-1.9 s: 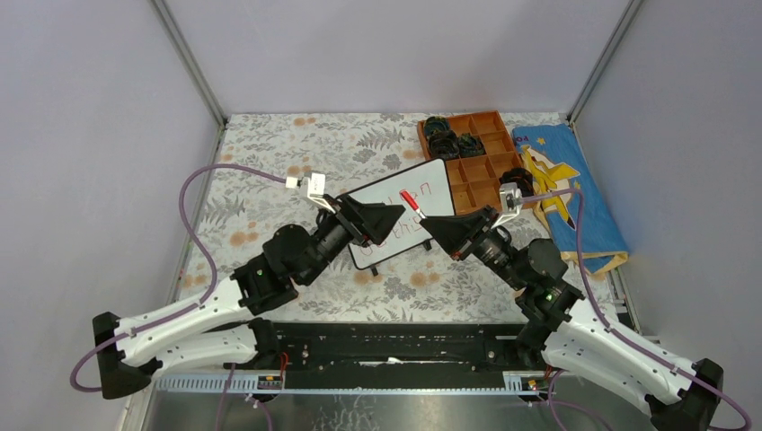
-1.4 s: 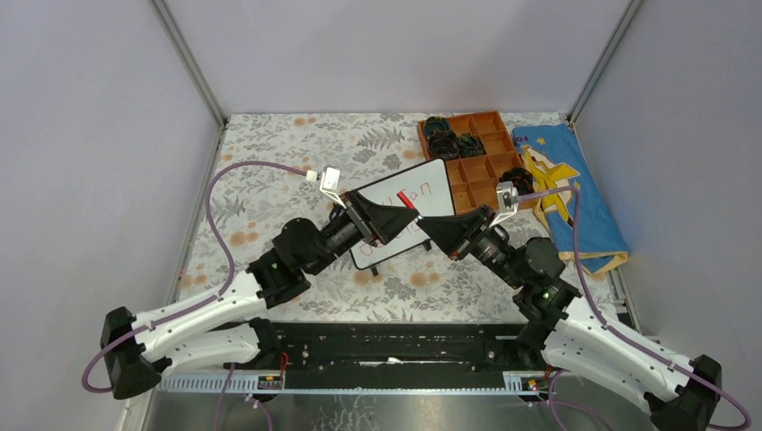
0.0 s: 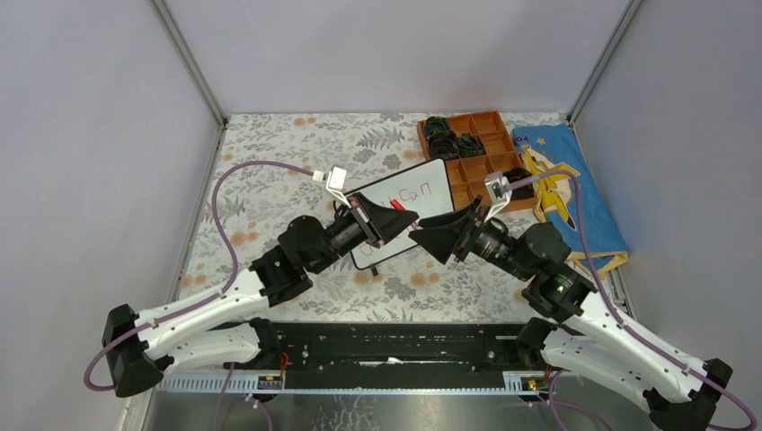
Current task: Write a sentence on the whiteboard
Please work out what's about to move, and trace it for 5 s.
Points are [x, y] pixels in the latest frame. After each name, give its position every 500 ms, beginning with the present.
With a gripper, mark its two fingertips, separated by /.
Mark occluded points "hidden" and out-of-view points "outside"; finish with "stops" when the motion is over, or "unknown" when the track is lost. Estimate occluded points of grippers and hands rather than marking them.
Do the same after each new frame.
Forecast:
red-capped marker: [416, 227] [412, 231] [411, 232] [414, 232] [435, 240] [465, 259] stops
robot's left gripper: [416, 212]/[417, 212] [413, 216]/[415, 216] [412, 217]/[414, 217] [407, 217]/[420, 220] [366, 208]/[387, 211] [299, 208]/[335, 214] [290, 220]/[326, 226] [296, 220]/[331, 227] stops
robot's right gripper: [410, 232]/[419, 221] [406, 244]/[417, 232] [405, 242]/[414, 233] [405, 236]/[405, 236] [434, 230]/[434, 230] [469, 273]/[469, 273] [470, 267]/[470, 267] [470, 268]/[470, 268] [468, 264]/[470, 265] [465, 261]/[471, 263] [462, 259]/[471, 262]

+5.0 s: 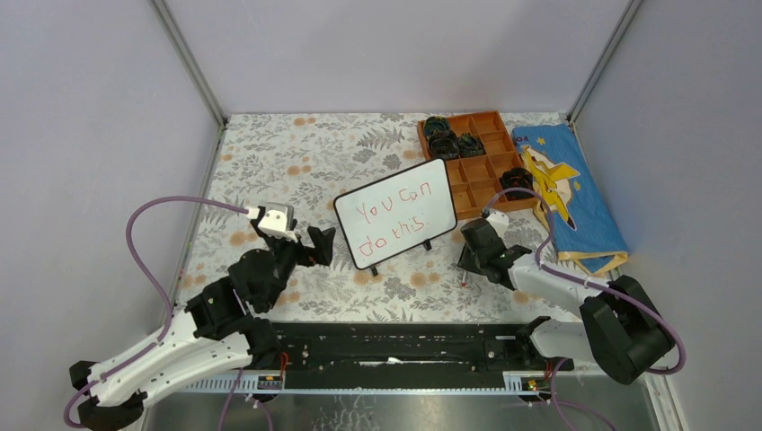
robot's left gripper: [299, 221]/[335, 229] [299, 221]/[335, 229] [299, 221]/[335, 229] [301, 222]/[336, 229] [302, 224]/[334, 221] [291, 230]/[323, 215] [287, 185]/[326, 184] [238, 131]/[280, 119] [215, 134]/[257, 120] [241, 141]/[283, 133] [233, 87]/[277, 81]
robot's right gripper: [462, 259]/[471, 262] [457, 256]/[474, 261] [458, 255]/[476, 261] [461, 260]/[480, 266] [460, 230]/[484, 236] [451, 191]/[483, 200] [397, 113]/[440, 110] [441, 111]/[489, 115] [523, 149]/[567, 158] [491, 158]/[538, 159] [505, 75]/[553, 76]

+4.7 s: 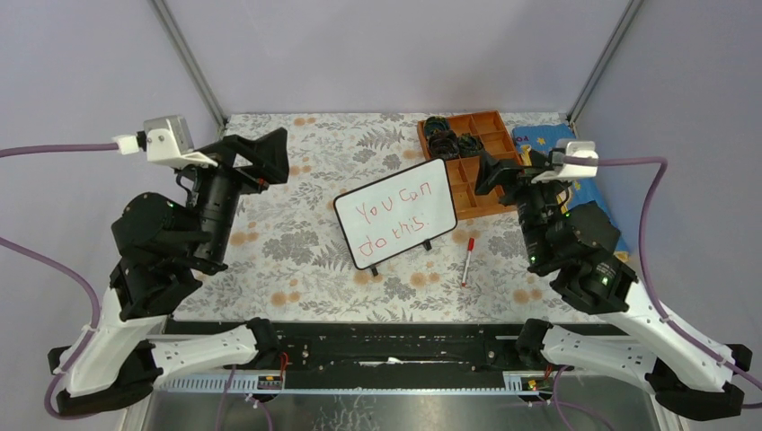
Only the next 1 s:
robot's left gripper: [243, 135]/[286, 128] [245, 89]/[290, 85] [260, 106]/[302, 101]
robot's right gripper: [483, 149]/[530, 149] [502, 74]/[550, 75] [471, 109]/[519, 105]

